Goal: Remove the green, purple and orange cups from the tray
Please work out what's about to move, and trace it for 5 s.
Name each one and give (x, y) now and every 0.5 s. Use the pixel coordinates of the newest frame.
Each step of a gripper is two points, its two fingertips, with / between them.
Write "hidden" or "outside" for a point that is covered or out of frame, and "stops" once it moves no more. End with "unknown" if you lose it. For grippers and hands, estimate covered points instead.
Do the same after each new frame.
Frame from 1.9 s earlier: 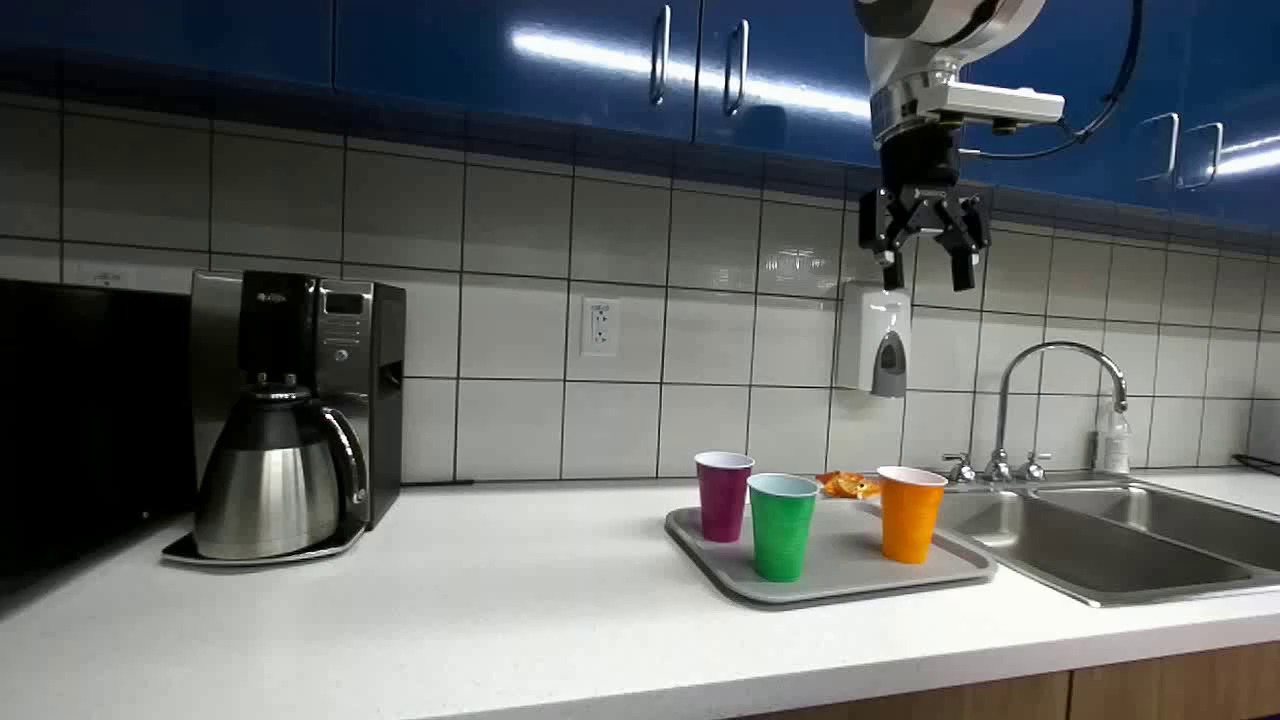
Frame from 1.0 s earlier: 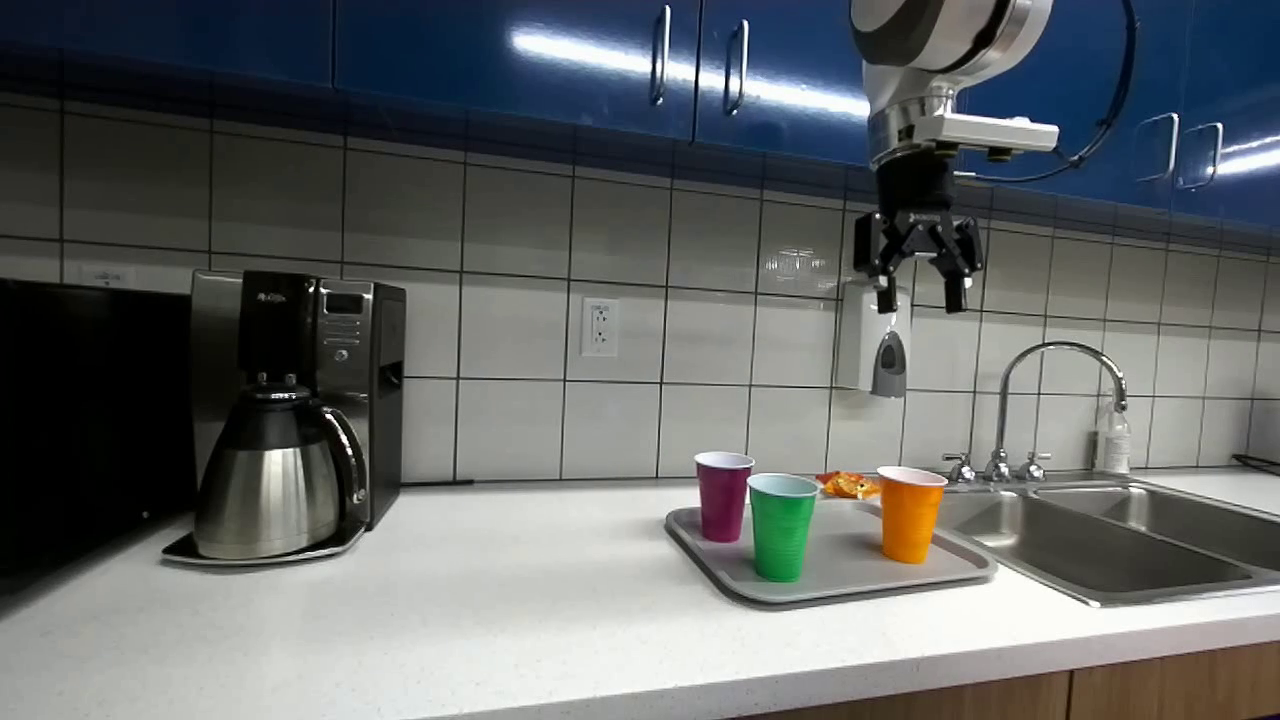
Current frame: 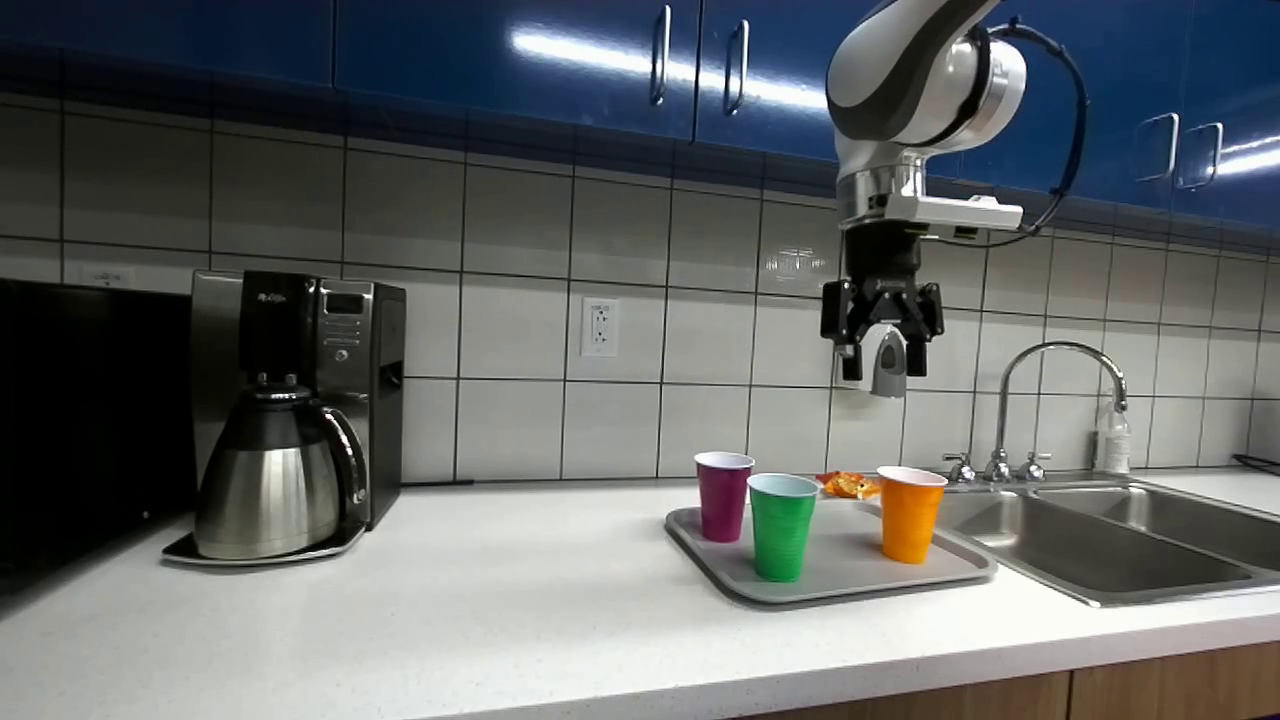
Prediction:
green cup: (782, 526) (782, 526) (782, 526) (782, 526) (782, 526) (782, 526) (782, 526) (783, 527) (777, 520) (759, 499) (736, 481)
gripper: (911, 376)/(856, 381) (881, 401)/(828, 407) (857, 431)/(806, 438) (832, 450)/(782, 458) (811, 462)/(763, 471) (790, 480)/(744, 487) (786, 501)/(740, 509) (773, 510)/(746, 515) (758, 509)/(756, 509) (749, 490)/(747, 491) (718, 458)/(716, 459)

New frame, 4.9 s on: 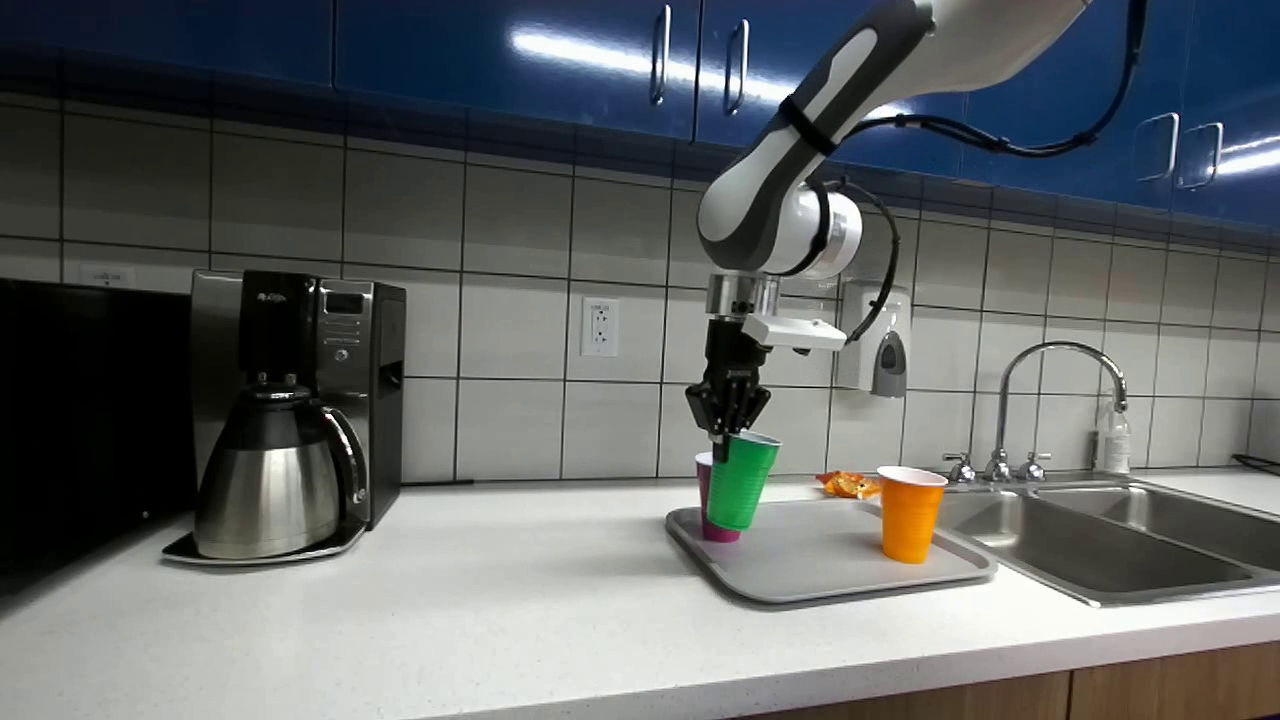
green cup: (740, 480) (709, 486) (688, 516) (684, 538) (680, 560) stops
gripper: (723, 461)/(721, 461) (689, 463)/(687, 464) (668, 495)/(666, 495) (664, 528)/(662, 529) (669, 533)/(653, 539) (680, 519)/(638, 533) (668, 498)/(622, 512) (664, 465)/(618, 477) (685, 446)/(642, 459) (717, 437)/(678, 454) (737, 445)/(700, 463)

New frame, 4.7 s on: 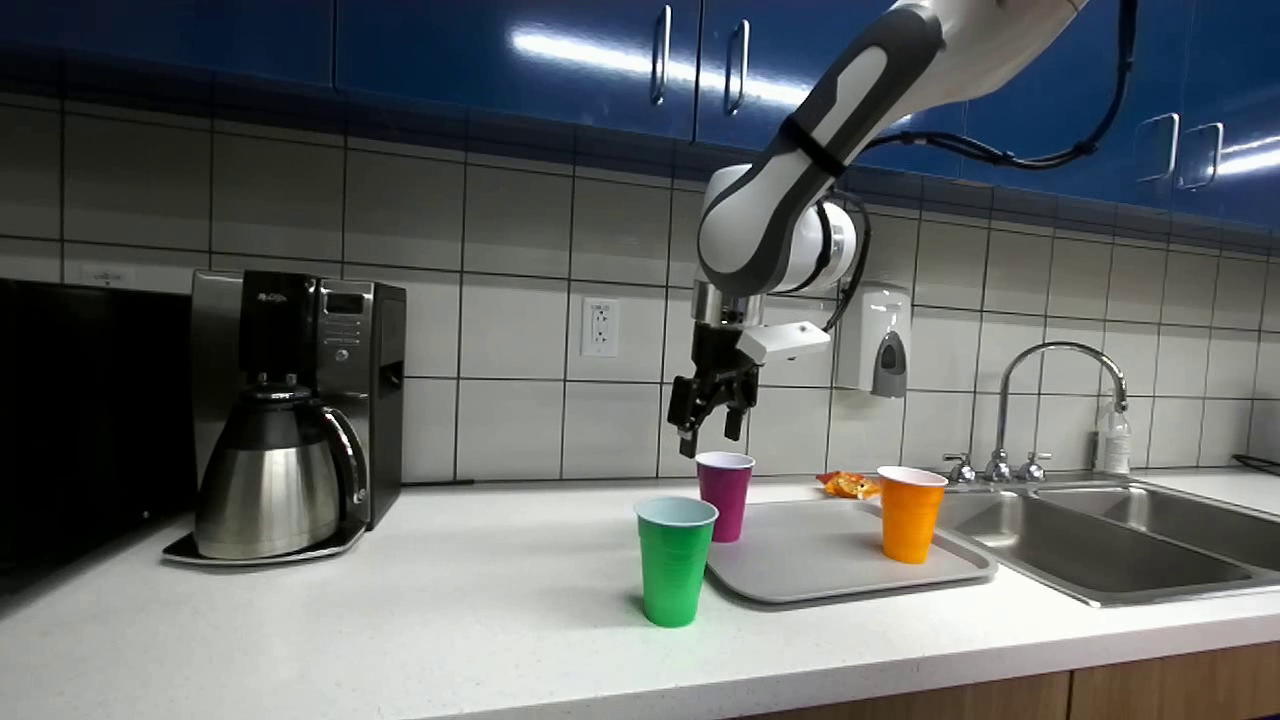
purple cup: (724, 496) (724, 496) (724, 496) (724, 496) (723, 495) (719, 489) (715, 483) (709, 476) (686, 471) (663, 475) (654, 482)
gripper: (728, 438)/(690, 455) (739, 451)/(702, 470) (732, 451)/(696, 471) (734, 466)/(698, 486) (727, 480)/(702, 494) (719, 489)/(715, 491) (713, 486)/(712, 486) (693, 466)/(692, 466) (672, 461)/(671, 461) (644, 463)/(642, 464) (635, 473)/(634, 474)

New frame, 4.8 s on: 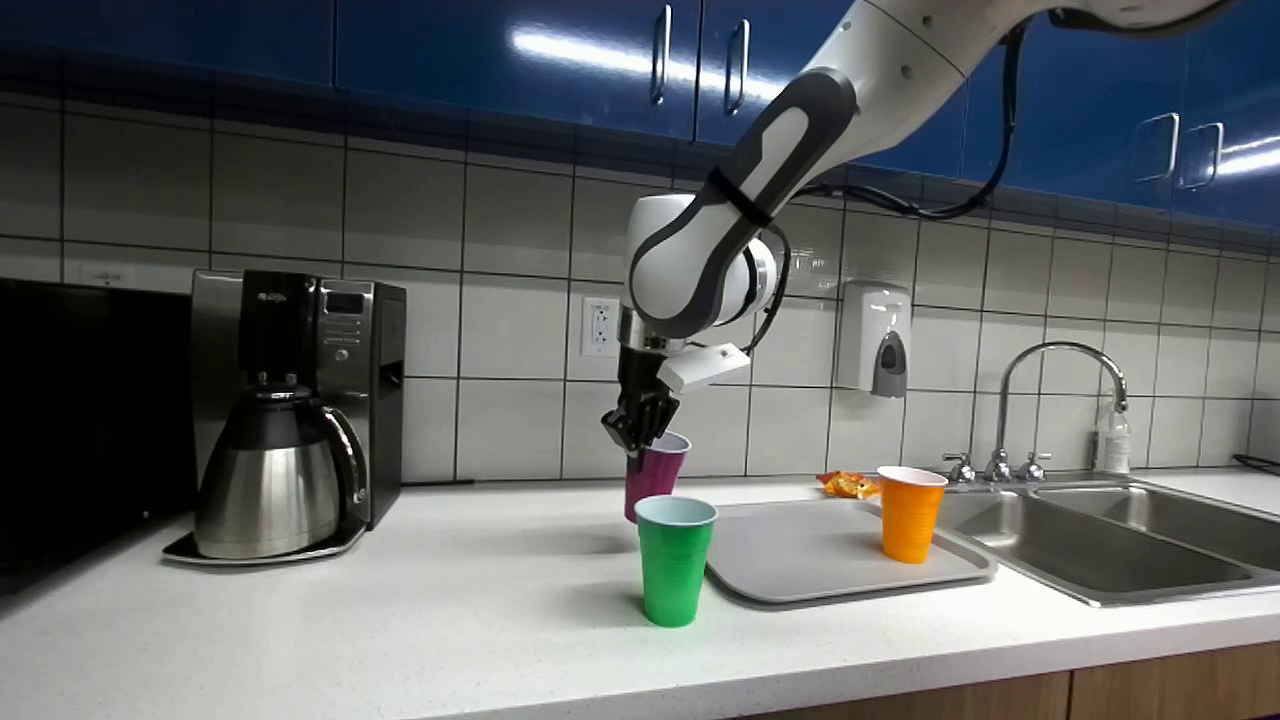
purple cup: (654, 478) (655, 488) (656, 498) (646, 510) stops
gripper: (636, 468)/(635, 469) (636, 481)/(635, 482) (636, 489)/(636, 490) (643, 489)/(629, 498) (650, 472)/(614, 494) (645, 455)/(605, 478) (645, 427)/(604, 447) (671, 416)/(632, 435) (719, 411)/(680, 431) (767, 405)/(729, 424) (805, 393)/(766, 411)

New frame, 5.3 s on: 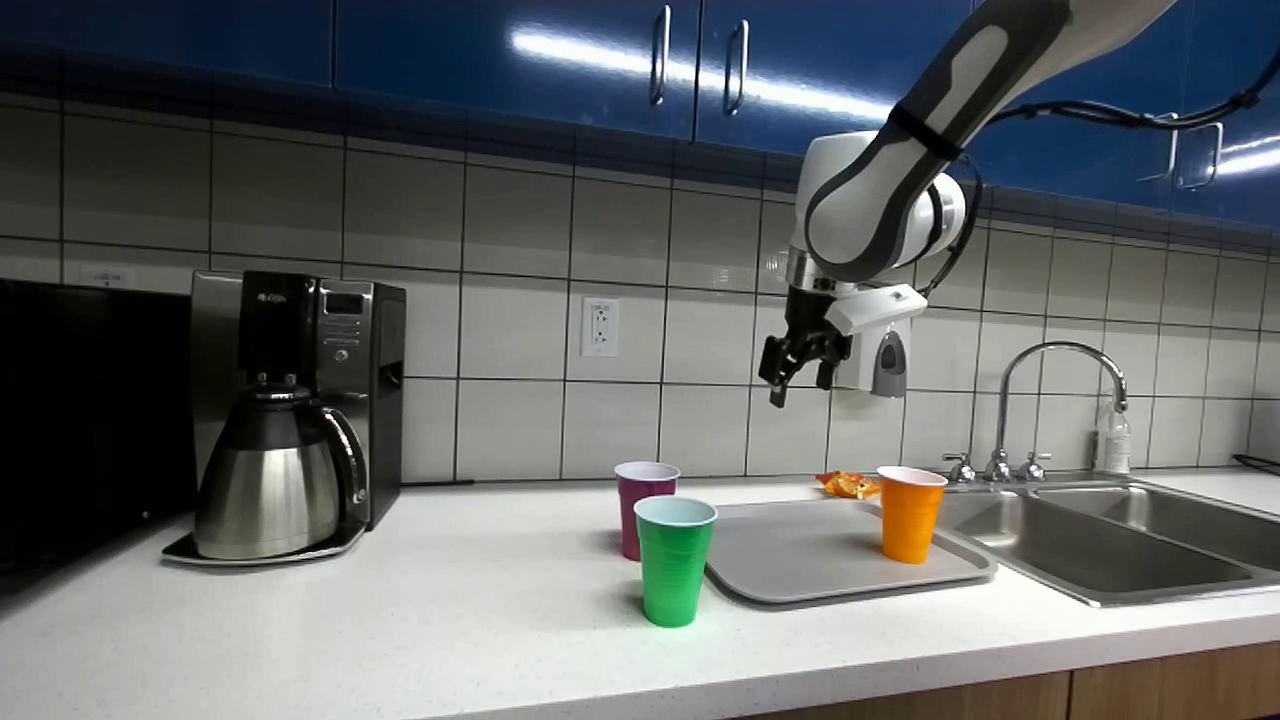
gripper: (819, 387)/(779, 405) (826, 386)/(785, 404) (826, 387)/(786, 405) (836, 390)/(795, 408) (867, 392)/(825, 408) (891, 402)/(848, 419) (910, 423)/(864, 439) (918, 445)/(872, 461) (915, 462)/(870, 478) (909, 473)/(864, 489) (899, 487)/(866, 498)

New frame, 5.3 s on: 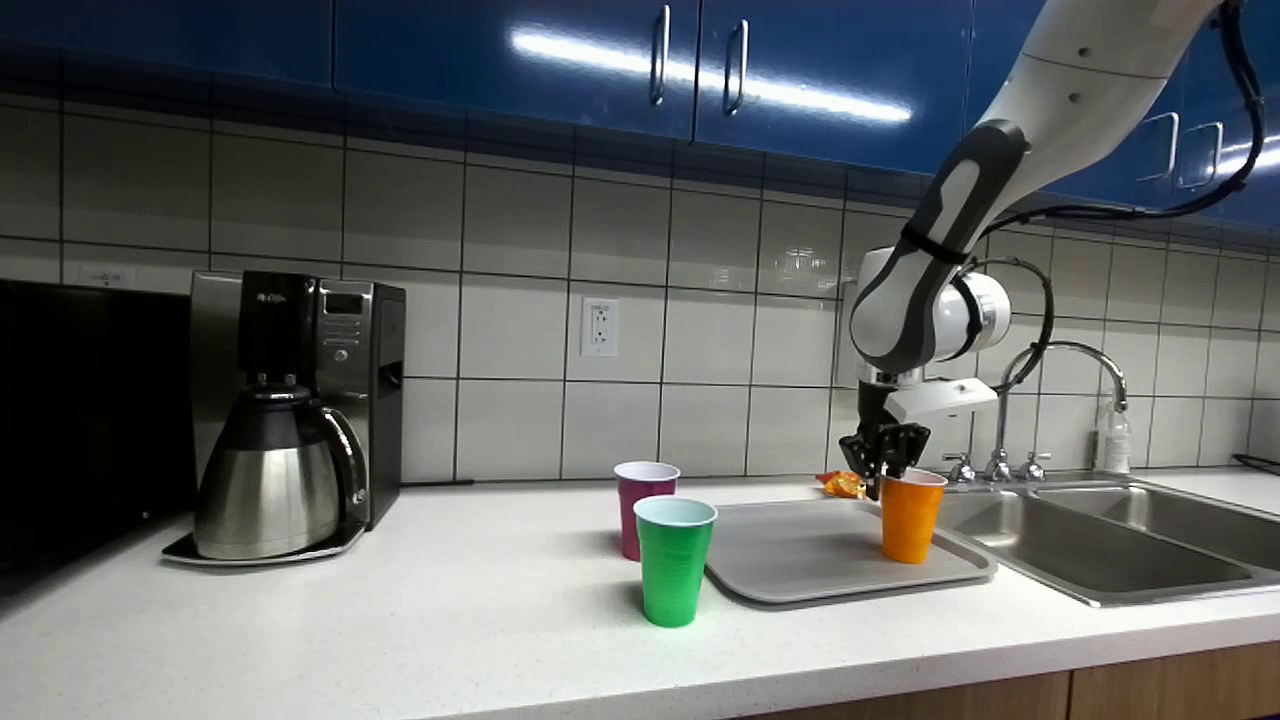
orange cup: (910, 514) (908, 510) (898, 478) (902, 456) (918, 451) (936, 460) (951, 474) (965, 489) (977, 505) (986, 521) (994, 536)
gripper: (891, 492)/(873, 498) (883, 493)/(881, 494) (875, 460)/(873, 461) (878, 435)/(876, 436) (892, 430)/(890, 431) (910, 438)/(908, 438) (923, 452)/(920, 453) (936, 467)/(933, 467) (946, 481)/(943, 482) (960, 501)/(957, 502) (964, 511)/(962, 512)

